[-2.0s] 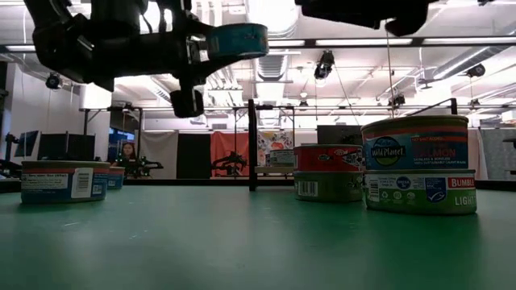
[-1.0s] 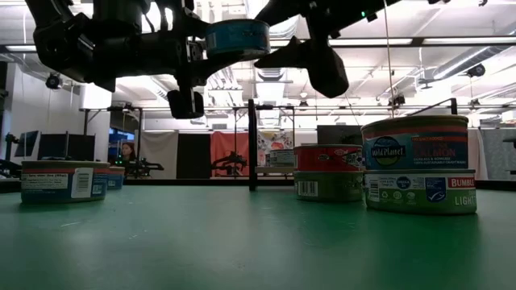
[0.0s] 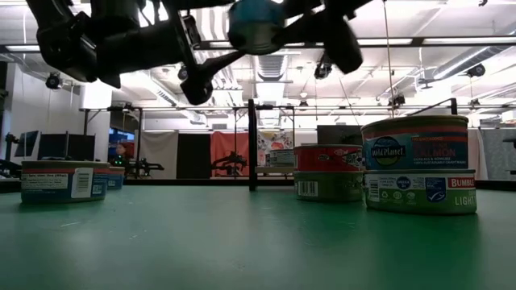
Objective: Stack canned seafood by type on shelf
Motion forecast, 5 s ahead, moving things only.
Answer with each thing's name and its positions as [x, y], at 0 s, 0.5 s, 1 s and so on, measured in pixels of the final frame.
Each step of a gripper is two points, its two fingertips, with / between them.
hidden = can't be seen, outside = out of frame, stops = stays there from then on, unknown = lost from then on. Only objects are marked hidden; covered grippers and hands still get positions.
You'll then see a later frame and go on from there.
blue seafood can: [256, 26] [304, 55] [344, 82] [351, 102] [351, 122] [353, 131] [353, 139] [352, 141] stops
robot's left gripper: [245, 49]/[234, 3] [239, 30]/[229, 1] [220, 66]/[222, 56] [212, 61]/[216, 57] [212, 66]/[217, 63] stops
robot's right gripper: [275, 38]/[273, 24] [333, 55]/[331, 48] [360, 85]/[358, 78] [364, 112]/[360, 105] [365, 122]/[360, 116] [365, 129]/[360, 123] [364, 141]/[358, 133] [364, 143]/[359, 135] stops

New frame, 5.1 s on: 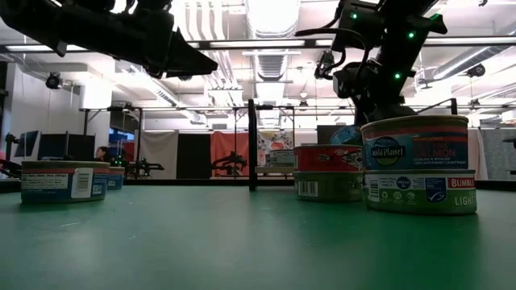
robot's left gripper: [212, 70]/[217, 67] [212, 70]/[217, 67] [212, 70]/[217, 67] [212, 71]/[217, 67] [212, 71]/[217, 67] [212, 72]/[216, 68] [211, 73]/[216, 69] [215, 62]/[221, 55] [221, 42]/[227, 35] [227, 15]/[234, 12] [227, 19]/[233, 16]
robot's right gripper: [363, 145]/[357, 135] [363, 147]/[357, 135] [362, 151]/[357, 140] [362, 150]/[357, 139] [361, 150]/[357, 139] [360, 147]/[357, 137] [340, 114]/[340, 113] [362, 144]/[362, 144] [365, 147]/[365, 147] [339, 118]/[339, 118] [348, 128]/[348, 128]

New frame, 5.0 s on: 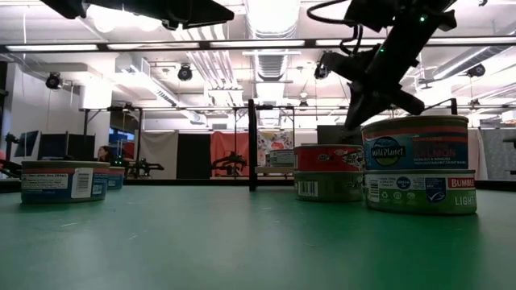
robot's left gripper: [227, 19]/[233, 16] [217, 29]/[226, 30] [213, 32]/[222, 35] [213, 34]/[222, 37] [213, 34]/[222, 38] [213, 35]/[222, 38] [213, 35]/[222, 39] [209, 34]/[218, 37] [197, 46]/[202, 45] [190, 43]/[195, 41] [189, 44]/[194, 43]
robot's right gripper: [348, 128]/[348, 128] [361, 139]/[361, 139] [363, 157]/[363, 157] [362, 156]/[362, 156] [340, 151]/[340, 151] [342, 159]/[342, 159] [340, 155]/[340, 155] [317, 109]/[317, 109] [297, 133]/[297, 133] [298, 140]/[298, 140] [296, 154]/[296, 154]

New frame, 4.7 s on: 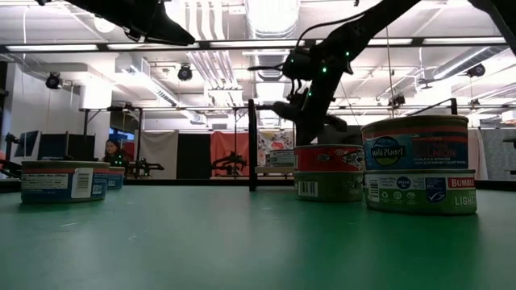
robot's right gripper: [299, 149]/[299, 149] [295, 154]/[295, 154] [292, 154]/[292, 154] [288, 153]/[288, 153] [290, 137]/[290, 137] [297, 142]/[297, 142] [293, 149]/[293, 149] [286, 149]/[286, 149] [282, 134]/[282, 134] [315, 149]/[315, 149] [309, 148]/[309, 148]

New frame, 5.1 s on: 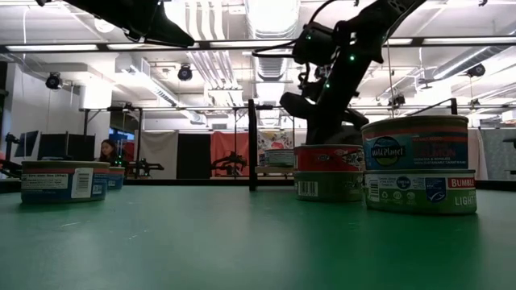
robot's right gripper: [309, 149]/[309, 149] [303, 154]/[303, 154] [339, 128]/[339, 128] [347, 135]/[347, 135] [334, 150]/[334, 150] [336, 151]/[336, 151] [342, 152]/[342, 152] [350, 152]/[350, 152] [353, 149]/[353, 149] [337, 138]/[337, 138] [335, 141]/[335, 141]

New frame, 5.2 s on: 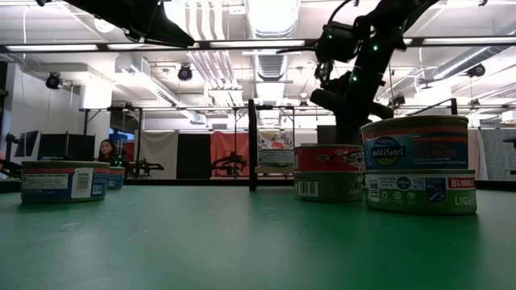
robot's left gripper: [189, 45]/[194, 44] [189, 45]/[194, 44] [189, 45]/[194, 44] [189, 45]/[194, 44] [189, 45]/[194, 44] [189, 45]/[194, 43] [196, 38]/[198, 30] [213, 37]/[214, 25] [240, 62]/[243, 52] [288, 76]/[295, 73] [312, 39]/[320, 29]
robot's right gripper: [340, 145]/[340, 145] [351, 151]/[351, 151] [358, 152]/[359, 152] [364, 151]/[364, 151] [363, 149]/[363, 149] [352, 123]/[352, 123] [354, 101]/[354, 101] [375, 75]/[375, 75] [404, 56]/[404, 56] [407, 68]/[407, 68] [409, 79]/[409, 79]

